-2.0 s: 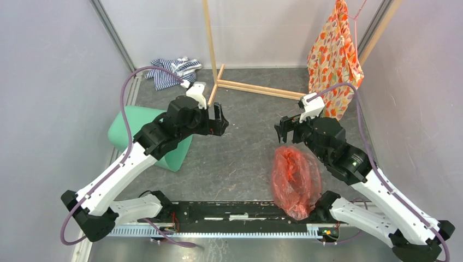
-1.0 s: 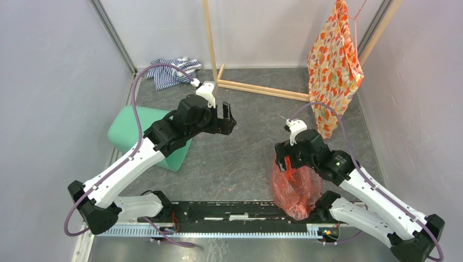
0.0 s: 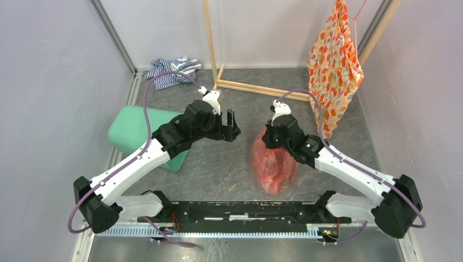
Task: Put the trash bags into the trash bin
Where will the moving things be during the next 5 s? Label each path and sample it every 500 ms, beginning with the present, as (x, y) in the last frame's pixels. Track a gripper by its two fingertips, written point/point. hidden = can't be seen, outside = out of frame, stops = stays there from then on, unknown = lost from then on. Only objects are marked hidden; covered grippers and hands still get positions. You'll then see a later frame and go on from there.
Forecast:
red plastic trash bag: (274, 160) (266, 152) (265, 149) (264, 149) (260, 141) (260, 115) (264, 105) (256, 116) (272, 40) (265, 110) (265, 127)
robot's left gripper: (221, 128)/(239, 131) (225, 131)/(242, 135) (240, 134)/(256, 139) (245, 140)/(245, 140) (239, 142)/(239, 142) (226, 123)/(226, 123) (226, 109)/(226, 109) (232, 86)/(232, 86) (237, 79)/(237, 79) (233, 107)/(233, 107) (233, 137)/(233, 137)
robot's right gripper: (263, 138)/(263, 138) (253, 124)/(267, 123) (276, 141)/(291, 139) (284, 145)/(298, 145) (278, 144)/(287, 144) (293, 103)/(293, 103) (302, 84)/(302, 84) (287, 77)/(287, 77) (282, 103)/(282, 103) (292, 99)/(292, 99) (292, 146)/(292, 146)

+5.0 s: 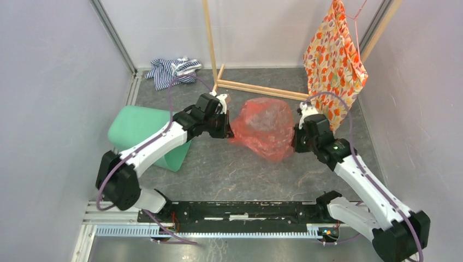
red plastic trash bag: (265, 129) (269, 128) (272, 139) (281, 141) (287, 142) (283, 141) (270, 130) (259, 121) (258, 121) stops
robot's left gripper: (233, 136)/(233, 136) (234, 123)/(239, 123) (228, 115)/(239, 119) (244, 107)/(251, 118) (260, 123)/(267, 137) (263, 121)/(271, 130) (248, 104)/(248, 104) (231, 112)/(231, 112) (225, 116)/(225, 116) (224, 120)/(224, 120) (224, 115)/(224, 115)
robot's right gripper: (292, 143)/(292, 143) (297, 110)/(297, 110) (298, 116)/(298, 116) (288, 110)/(288, 110) (284, 105)/(284, 105) (281, 104)/(281, 104) (271, 103)/(283, 98) (283, 117)/(300, 113) (286, 131)/(300, 132) (284, 121)/(295, 121) (276, 121)/(282, 119)

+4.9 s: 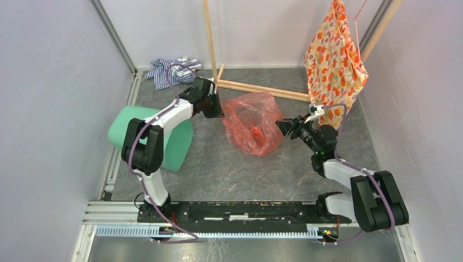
red plastic trash bag: (254, 123) (260, 104) (261, 87) (256, 109) (258, 113) (259, 118) (252, 112) (237, 119) (230, 122) (228, 121) (227, 118)
robot's left gripper: (224, 116)/(224, 116) (229, 104)/(229, 104) (220, 62)/(220, 62) (223, 110)/(223, 110) (225, 136)/(225, 136) (223, 94)/(223, 94) stops
robot's right gripper: (276, 121)/(283, 119) (291, 94)/(291, 94) (297, 84)/(297, 84) (297, 103)/(297, 103) (291, 141)/(291, 141) (304, 94)/(304, 94) (288, 113)/(307, 110) (274, 123)/(291, 121) (262, 133)/(277, 128) (256, 128)/(271, 124) (255, 127)/(264, 126)

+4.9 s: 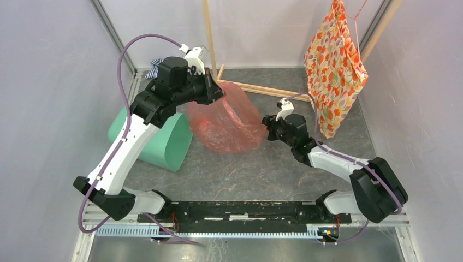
red plastic trash bag: (226, 119) (234, 111) (248, 105) (267, 111) (277, 120) (277, 122) (274, 123) (275, 123) (294, 94) (317, 79) (311, 95)
green trash bin: (151, 137) (151, 137) (151, 137) (151, 137) (151, 137) (151, 135) (152, 132) (206, 103) (225, 110) (239, 121) (243, 122)
robot's left gripper: (226, 93)/(226, 93) (222, 92)/(222, 92) (210, 93)/(226, 95) (188, 103)/(208, 104) (166, 120)/(188, 120) (163, 124)/(180, 126) (165, 120)/(166, 120) (176, 94)/(176, 94) (196, 94)/(196, 94) (214, 105)/(214, 105) (214, 103)/(223, 103)
robot's right gripper: (254, 128)/(266, 126) (264, 103)/(264, 103) (287, 70)/(287, 70) (294, 70)/(294, 70) (290, 76)/(290, 76) (288, 78)/(288, 78) (289, 79)/(289, 79) (294, 75)/(294, 75) (323, 41)/(323, 41) (332, 4)/(332, 4) (311, 2)/(311, 2)

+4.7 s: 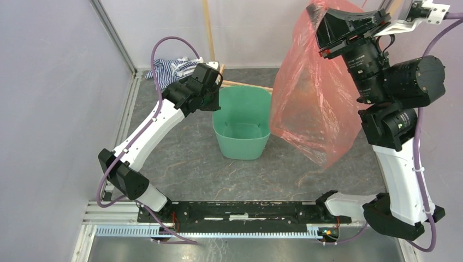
red plastic trash bag: (318, 88) (305, 100) (277, 102) (242, 97) (249, 97) (261, 100) (261, 102) (261, 102) (261, 102) (257, 99) (251, 94)
robot's left gripper: (216, 106)/(217, 106) (211, 97)/(224, 97) (194, 84)/(211, 85) (179, 71)/(197, 70) (213, 80)/(223, 79) (234, 101)/(238, 101) (219, 99)/(229, 99) (207, 89)/(222, 91) (226, 98)/(245, 103) (228, 95)/(228, 95) (210, 86)/(210, 86)
robot's right gripper: (313, 3)/(313, 3) (303, 0)/(303, 0) outside (262, 12)/(262, 12) (271, 20)/(271, 20) (260, 23)/(260, 23) (243, 34)/(243, 34) (240, 36)/(240, 36) (239, 38)/(239, 38) (237, 44)/(241, 43) (248, 54)/(263, 45)

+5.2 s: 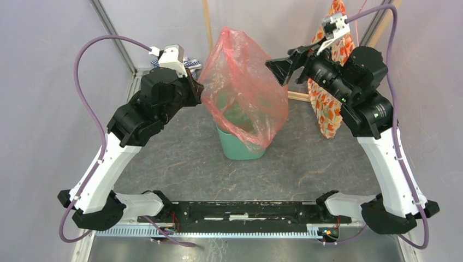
red plastic trash bag: (245, 89) (239, 93) (239, 96) (239, 96) (240, 96) (240, 97) (241, 101) (243, 101) stops
robot's left gripper: (203, 86)/(203, 86) (197, 89)/(197, 89) (203, 90)/(203, 90) (210, 83)/(210, 83) (213, 81)/(213, 81) (214, 83)/(214, 83) (214, 82)/(214, 82) (218, 84)/(218, 84) (216, 85)/(216, 85) (225, 85)/(225, 85) (227, 87)/(227, 87)
robot's right gripper: (268, 60)/(288, 50) (277, 87)/(296, 86) (270, 90)/(270, 90) (257, 102)/(258, 102) (263, 92)/(277, 87) (250, 76)/(269, 66) (247, 84)/(247, 83) (248, 101)/(252, 98) (251, 85)/(268, 75) (227, 84)/(242, 70) (230, 81)/(232, 80)

